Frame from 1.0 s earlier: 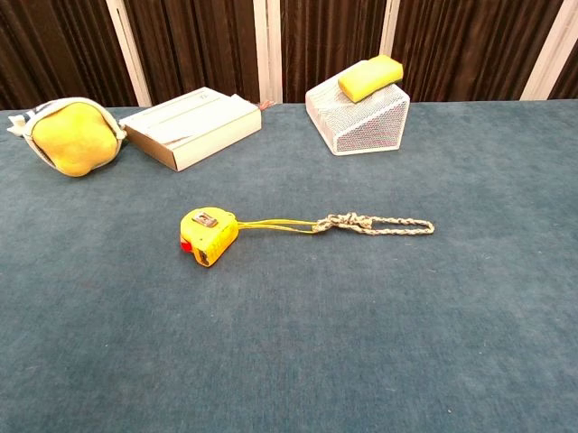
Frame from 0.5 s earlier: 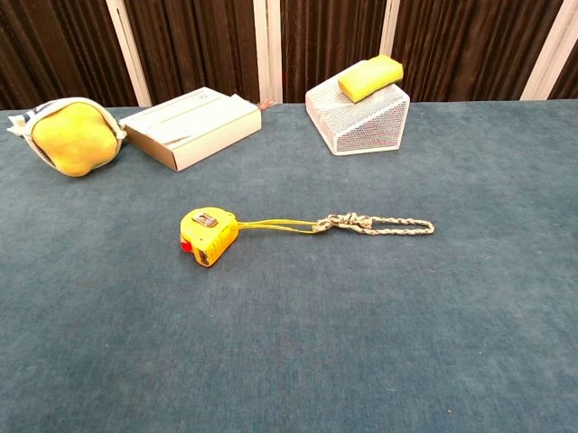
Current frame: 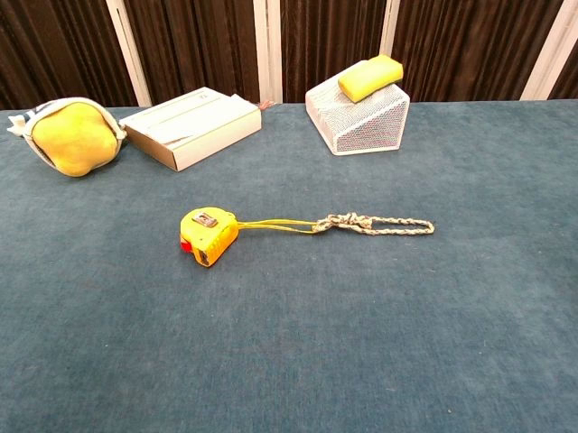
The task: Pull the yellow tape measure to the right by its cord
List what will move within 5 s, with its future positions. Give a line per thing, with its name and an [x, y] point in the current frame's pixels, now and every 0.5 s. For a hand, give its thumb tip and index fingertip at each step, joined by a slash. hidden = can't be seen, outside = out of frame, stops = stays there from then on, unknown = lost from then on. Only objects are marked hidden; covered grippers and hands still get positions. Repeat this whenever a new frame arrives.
yellow tape measure with cord: [210, 235] [210, 235] [210, 235] [210, 235] [210, 235] [210, 235] [210, 235] [210, 235] [219, 235] [262, 234] [338, 233]
robot hand: outside [506, 186]/[482, 143] [444, 217]/[437, 194] [432, 233]/[428, 215] [425, 233]/[424, 222] [424, 234]/[424, 227] [425, 236]/[428, 229] [425, 232]/[432, 227] [451, 209]/[456, 204] [508, 181]/[514, 175] [568, 158]/[574, 151]

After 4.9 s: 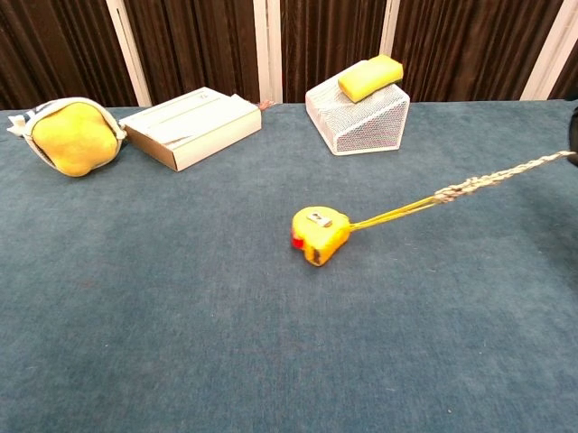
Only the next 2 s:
yellow tape measure with cord: [321, 234] [409, 229] [496, 223] [554, 218] [565, 217]

